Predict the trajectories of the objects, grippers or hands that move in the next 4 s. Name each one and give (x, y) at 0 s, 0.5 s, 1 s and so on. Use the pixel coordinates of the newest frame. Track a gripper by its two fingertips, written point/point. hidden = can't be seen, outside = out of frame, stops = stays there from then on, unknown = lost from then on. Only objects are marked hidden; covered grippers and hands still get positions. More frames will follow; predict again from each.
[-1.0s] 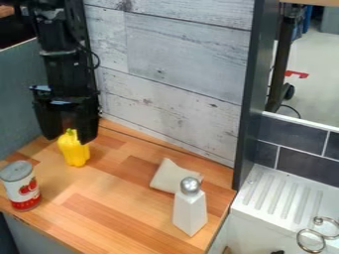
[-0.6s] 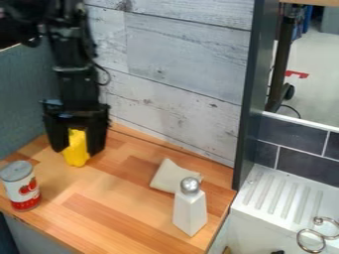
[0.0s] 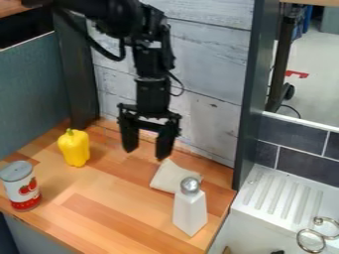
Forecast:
folded beige cloth: (174, 178) (174, 178) (174, 179) (170, 182) (153, 188) (121, 195) (85, 217) (90, 213) (113, 219)
black robot gripper: (130, 151)/(162, 159) (154, 162)/(185, 169) (162, 176)/(193, 181) (160, 183)/(192, 187) (143, 191)/(175, 197) (111, 200)/(143, 207) (74, 224)/(109, 230) (80, 218)/(112, 223) (96, 204)/(130, 214)

